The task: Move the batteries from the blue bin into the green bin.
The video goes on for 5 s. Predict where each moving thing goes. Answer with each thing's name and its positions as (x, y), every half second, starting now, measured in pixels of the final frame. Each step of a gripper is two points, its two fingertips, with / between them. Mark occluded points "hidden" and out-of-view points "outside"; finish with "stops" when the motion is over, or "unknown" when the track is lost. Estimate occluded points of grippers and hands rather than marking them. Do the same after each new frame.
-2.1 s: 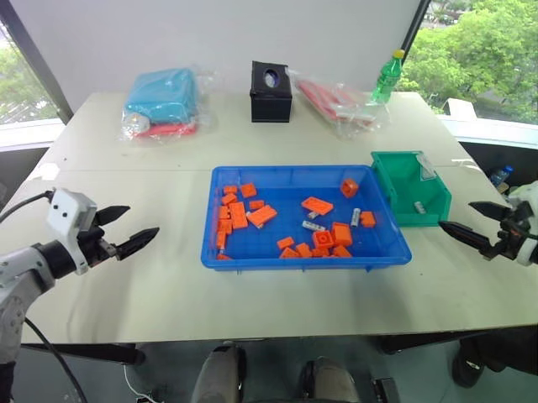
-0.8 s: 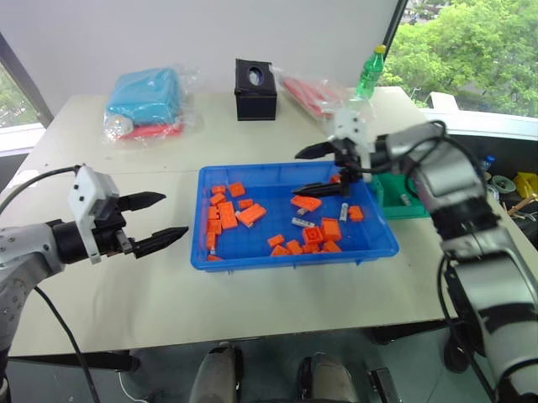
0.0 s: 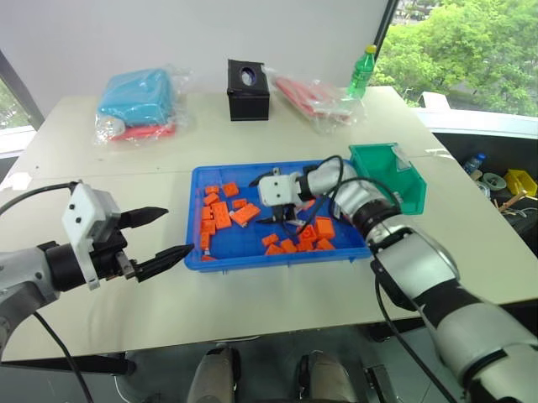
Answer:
gray battery: (239, 219) (237, 219) (235, 220) (234, 220) (233, 220) (235, 220) (234, 220) (234, 220) (239, 219) (318, 180) (383, 179)
flat orange brick: (245, 214) (241, 211) (239, 211) (237, 203) (231, 203) (215, 214) (214, 215) (215, 214) (219, 215) (230, 225) (233, 225)
small orange brick: (240, 203) (238, 202) (235, 202) (233, 194) (237, 188) hidden (238, 188) (239, 188) (239, 188) stops
left gripper: (169, 211)/(194, 245) (166, 198)/(192, 233) (164, 187)/(190, 221) (166, 188)/(191, 221) (166, 184)/(191, 217) (170, 184)/(195, 217) (175, 184)/(199, 218) (177, 188)/(199, 222) (178, 188)/(200, 222) (204, 196)/(223, 233) (228, 199)/(243, 238)
right gripper: (249, 185)/(256, 222) (244, 181)/(243, 217) (245, 187)/(240, 219) (247, 197)/(247, 210) (238, 190)/(238, 207) (220, 183)/(215, 210) (247, 213)/(236, 236) (247, 215)/(239, 232) (247, 216)/(242, 226) (325, 183)/(320, 190) (398, 162)/(382, 177)

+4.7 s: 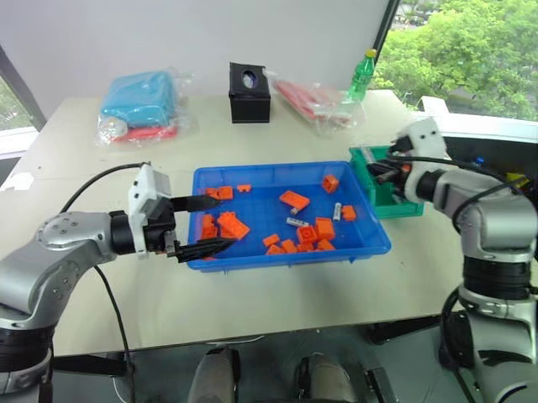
gray battery: (368, 156) (393, 195) hidden hidden hidden (377, 201) (373, 199) (371, 198) (372, 199) (367, 198) (365, 197)
gray battery: (297, 222) (296, 222) (296, 222) (296, 222) (296, 218) (341, 179) (376, 175) (384, 197) (384, 198) (379, 196) (376, 196)
gray battery: (298, 208) (297, 207) (291, 203) (286, 198) (274, 190) (272, 188) (269, 188) (268, 188) (269, 189) (265, 189) (262, 189)
flat orange brick: (294, 200) (293, 199) (301, 199) (308, 200) hidden (316, 197) (312, 196) (308, 196) hidden hidden hidden
left gripper: (220, 201)/(237, 240) (233, 197)/(246, 237) (232, 194)/(247, 234) (231, 191)/(247, 231) (229, 188)/(246, 226) (229, 186)/(246, 225) (229, 184)/(246, 223) (219, 180)/(238, 217) (202, 176)/(223, 212) (200, 174)/(222, 210) (200, 170)/(222, 207)
right gripper: (373, 160)/(367, 167) (415, 164)/(393, 184) (361, 179)/(343, 203) (308, 195)/(294, 221) (294, 204)/(287, 223) (337, 153)/(324, 170) (375, 128)/(353, 149) (335, 150)/(317, 171) (259, 170)/(253, 189) (251, 180)/(251, 196) (250, 181)/(250, 194)

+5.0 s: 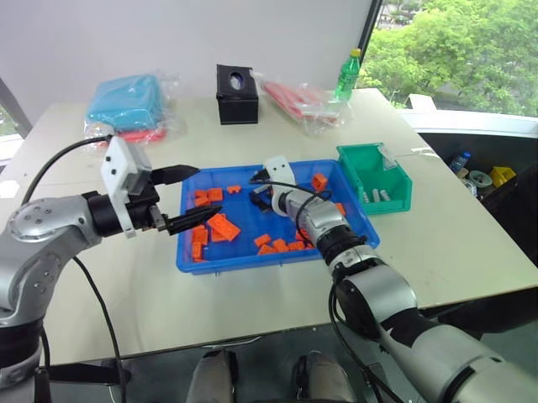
gray battery: (376, 196) hidden (382, 196) (383, 196) hidden hidden hidden hidden hidden (388, 197) (387, 197)
gray battery: (262, 189) (284, 179) (348, 173) (386, 184) hidden hidden hidden hidden hidden (372, 194) (372, 193)
gray battery: hidden hidden (330, 209) (331, 209) (333, 209) (334, 209) (334, 209) (334, 210) (334, 211) (356, 176) (377, 177)
left gripper: (200, 170)/(222, 207) (203, 172)/(225, 209) (222, 175)/(240, 212) (233, 177)/(250, 214) (229, 176)/(248, 214) (224, 176)/(244, 214) (221, 173)/(242, 211) (221, 169)/(243, 207) (220, 165)/(243, 203) (225, 167)/(247, 204) (229, 166)/(250, 203)
right gripper: (250, 181)/(250, 194) (279, 168)/(272, 184) (347, 156)/(332, 175) (386, 148)/(359, 166) (370, 160)/(347, 179) (341, 181)/(333, 210) (334, 189)/(331, 218) (332, 194)/(333, 220) (331, 198)/(335, 221) (358, 168)/(351, 186) (390, 141)/(371, 161)

